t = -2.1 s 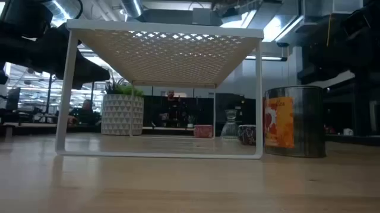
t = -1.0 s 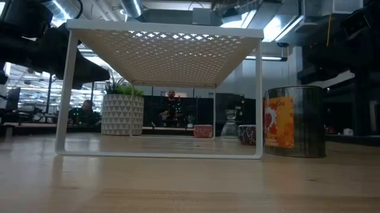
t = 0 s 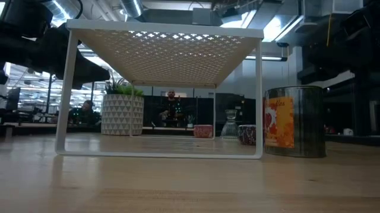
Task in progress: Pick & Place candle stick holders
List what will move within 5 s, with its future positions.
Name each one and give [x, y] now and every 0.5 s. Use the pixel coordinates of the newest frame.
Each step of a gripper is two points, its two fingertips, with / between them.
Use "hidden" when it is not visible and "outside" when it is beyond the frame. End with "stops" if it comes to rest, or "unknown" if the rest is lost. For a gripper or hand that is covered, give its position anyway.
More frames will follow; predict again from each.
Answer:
right gripper: [299, 76]/[303, 79] [311, 77]/[316, 82] [323, 70]/[329, 76] [311, 44]/[322, 50] [287, 31]/[302, 34] [269, 51]/[284, 51] [251, 70]/[266, 67] [237, 91]/[249, 89] [231, 104]/[241, 103] stops

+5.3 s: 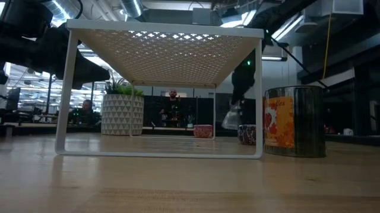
ribbed glass candlestick holder: [233, 116] [227, 81] hidden hidden hidden hidden hidden hidden hidden hidden hidden
right gripper: [232, 104]/[239, 104] [225, 68]/[231, 68] [209, 42]/[215, 42] [200, 28]/[206, 28] [200, 30]/[207, 31] [204, 45]/[211, 45] [205, 48]/[212, 48] [201, 49]/[215, 49] [200, 40]/[217, 41] [210, 18]/[229, 22] [243, 0]/[267, 6]

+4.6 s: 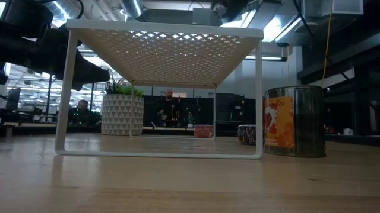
right gripper: [213, 13]/[232, 18] [254, 7]/[277, 14] [298, 35]/[321, 47] [315, 41]/[345, 57] [315, 37]/[350, 52] [313, 38]/[342, 55] [315, 43]/[345, 58] [325, 64]/[350, 75] [312, 89]/[325, 89] [313, 94]/[324, 94] [313, 99]/[322, 100]

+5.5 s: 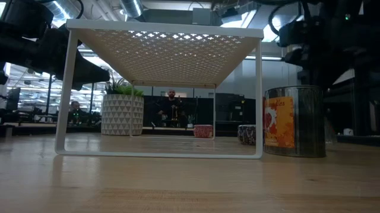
ribbed glass candlestick holder: [321, 124] [305, 86] [290, 48] [274, 18] [261, 1] [255, 2] [237, 0] [216, 7] [216, 20] stops
right gripper: [313, 104]/[321, 105] [301, 65]/[310, 66] [289, 26]/[298, 26] [279, 0]/[289, 0] outside outside outside outside [217, 3]/[228, 5] stops

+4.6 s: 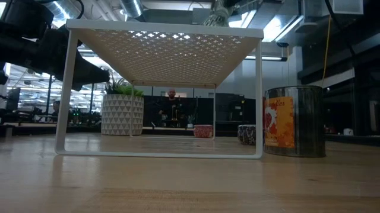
ribbed glass candlestick holder: [217, 23] [217, 23] [216, 29] [215, 37] [215, 37] [215, 37] [216, 40] stops
right gripper: [217, 3]/[228, 5] [217, 3]/[229, 5] [213, 12]/[223, 15] [211, 23]/[220, 25] [211, 23]/[220, 25] [211, 23]/[220, 25] [208, 20]/[215, 22] [202, 15]/[210, 18] outside [235, 34]/[240, 37] [224, 40]/[230, 42]

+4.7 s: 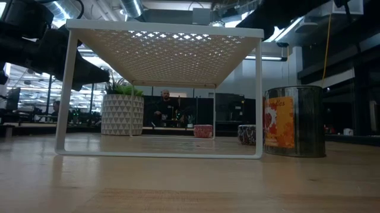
ribbed glass candlestick holder: [216, 40] [211, 41] [209, 41] [207, 41] [201, 41] stops
right gripper: [232, 36]/[237, 38] [219, 44]/[225, 46] [218, 46]/[224, 48] [216, 49]/[222, 50] [217, 47]/[223, 49] [246, 45]/[252, 48] [280, 48]/[286, 51] [285, 50]/[291, 53] [291, 52]/[297, 55] [298, 52]/[304, 55] [312, 43]/[318, 47]

